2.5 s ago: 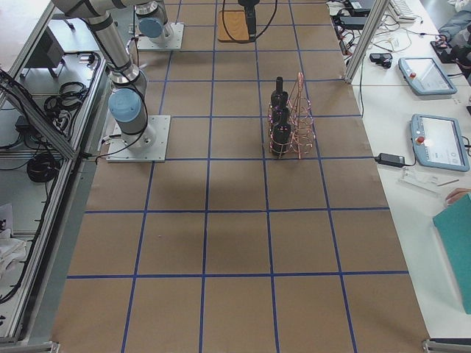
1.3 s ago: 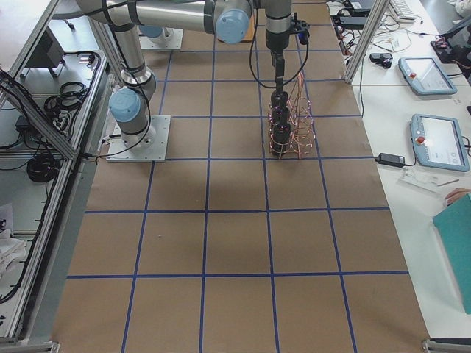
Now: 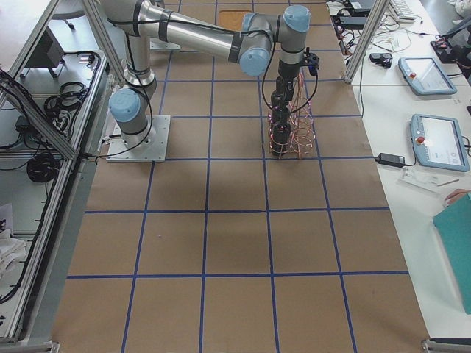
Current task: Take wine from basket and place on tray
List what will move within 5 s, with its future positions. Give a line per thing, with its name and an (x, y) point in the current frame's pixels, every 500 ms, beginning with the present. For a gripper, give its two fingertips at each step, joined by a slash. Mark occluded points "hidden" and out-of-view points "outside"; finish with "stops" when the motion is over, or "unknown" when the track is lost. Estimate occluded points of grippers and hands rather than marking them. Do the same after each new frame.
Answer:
dark wine bottle: (280, 119) (280, 119) (280, 119) (280, 119) (280, 119) (280, 119) (281, 119) (282, 118) (283, 117) (274, 96) (264, 75)
robot's right gripper: (284, 92)/(286, 105) (283, 95)/(284, 105) (280, 98)/(281, 106) (279, 99)/(280, 105) (279, 99)/(280, 105) (280, 97)/(281, 107) (283, 99)/(284, 106) (284, 99)/(285, 107) (285, 100)/(286, 105) (280, 78)/(281, 84) (258, 50)/(259, 55)

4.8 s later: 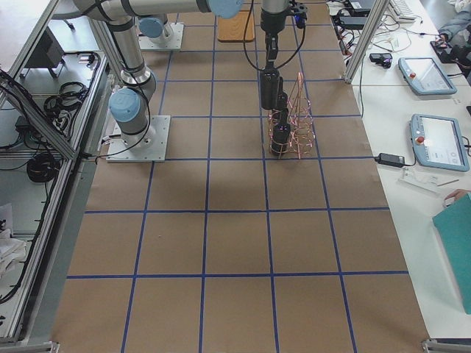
dark wine bottle: (269, 84) (258, 66) (249, 52) (244, 47) (241, 53) (238, 57) stops
robot's left gripper: outside outside outside outside outside outside outside outside outside outside (238, 10)/(235, 20)
robot's right gripper: (269, 60)/(270, 65) (253, 41)/(252, 47) (249, 27)/(248, 31) (245, 28)/(243, 31) (243, 32)/(241, 35) (239, 39)/(237, 42) (238, 37)/(235, 42) (243, 29)/(239, 39) (258, 30)/(259, 43) (260, 38)/(263, 51) (259, 40)/(263, 53)

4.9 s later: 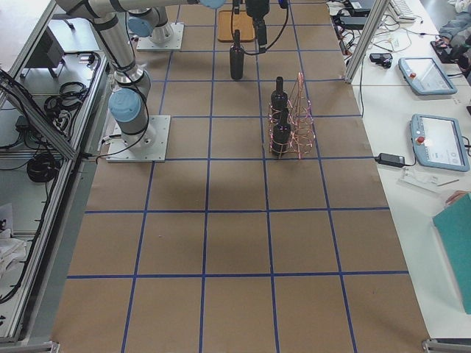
dark wine bottle: (236, 58) (236, 58) (236, 58) (236, 58) (237, 56) (240, 52) (241, 43) (240, 27) (239, 11) (238, 7) (235, 9)
robot's left gripper: (239, 5)/(236, 15) (238, 22)/(234, 32) (239, 33)/(236, 41) (238, 35)/(235, 43) (236, 39)/(234, 43) (236, 38)/(235, 41) (246, 17)/(245, 20) outside outside outside outside

